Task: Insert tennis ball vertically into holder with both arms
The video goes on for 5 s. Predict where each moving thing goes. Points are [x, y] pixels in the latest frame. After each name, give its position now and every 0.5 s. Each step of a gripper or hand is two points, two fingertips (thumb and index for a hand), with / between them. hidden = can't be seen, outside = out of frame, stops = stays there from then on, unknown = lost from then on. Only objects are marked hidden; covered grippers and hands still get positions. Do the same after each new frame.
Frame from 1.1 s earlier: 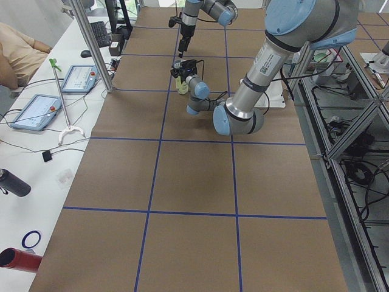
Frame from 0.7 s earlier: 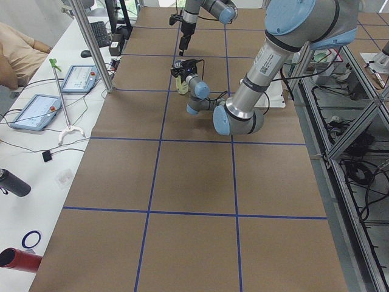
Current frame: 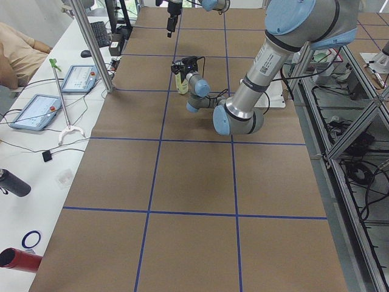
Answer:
human hand on the left: outside outside outside outside [26, 54]/[29, 58] [30, 56]/[35, 60] [35, 58]/[41, 63] [38, 59]/[45, 64] stops
robot's left gripper: [173, 62]/[186, 58] [173, 56]/[186, 53] [165, 51]/[179, 49] [150, 50]/[165, 49] [128, 67]/[144, 64] [112, 97]/[130, 89] [112, 139]/[127, 125] [111, 178]/[127, 161] [141, 233]/[152, 211] [175, 235]/[182, 212] [180, 235]/[186, 212]
robot's right gripper: [167, 35]/[170, 30] [157, 18]/[159, 13] [156, 7]/[156, 1] outside outside outside outside [192, 1]/outside stops

